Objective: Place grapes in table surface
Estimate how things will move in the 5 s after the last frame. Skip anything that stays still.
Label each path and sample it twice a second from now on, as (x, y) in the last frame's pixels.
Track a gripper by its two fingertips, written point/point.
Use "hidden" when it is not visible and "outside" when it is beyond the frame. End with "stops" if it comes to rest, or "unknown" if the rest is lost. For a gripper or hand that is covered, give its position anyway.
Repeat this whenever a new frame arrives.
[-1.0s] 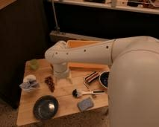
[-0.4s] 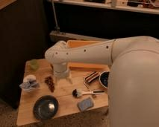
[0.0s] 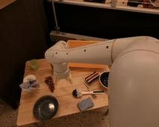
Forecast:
robot's right gripper: (56, 83)/(71, 82) (56, 83)/(71, 81) (56, 83)/(71, 81) (55, 82)/(70, 80) (44, 74)/(59, 71) (36, 69)/(49, 66) (39, 71)/(52, 67) (41, 75)/(54, 70) (41, 79)/(53, 74) (42, 80)/(54, 75) (42, 83)/(54, 78)

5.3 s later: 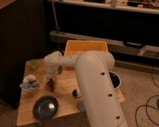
bunch of dark red grapes: (50, 84) (50, 84) (49, 84) (52, 79) (56, 70) (59, 72) (60, 76) (60, 81) (59, 85) (58, 87) (58, 88)
robot's right gripper: (43, 83)/(55, 79) (44, 83)/(51, 80) (47, 82)/(48, 81) (51, 75)/(52, 75) (56, 65)/(57, 65) (58, 65)/(59, 65) (59, 75)/(59, 74) (58, 79)/(59, 78) (55, 83)/(59, 81) (49, 86)/(62, 83) (49, 84)/(64, 81)

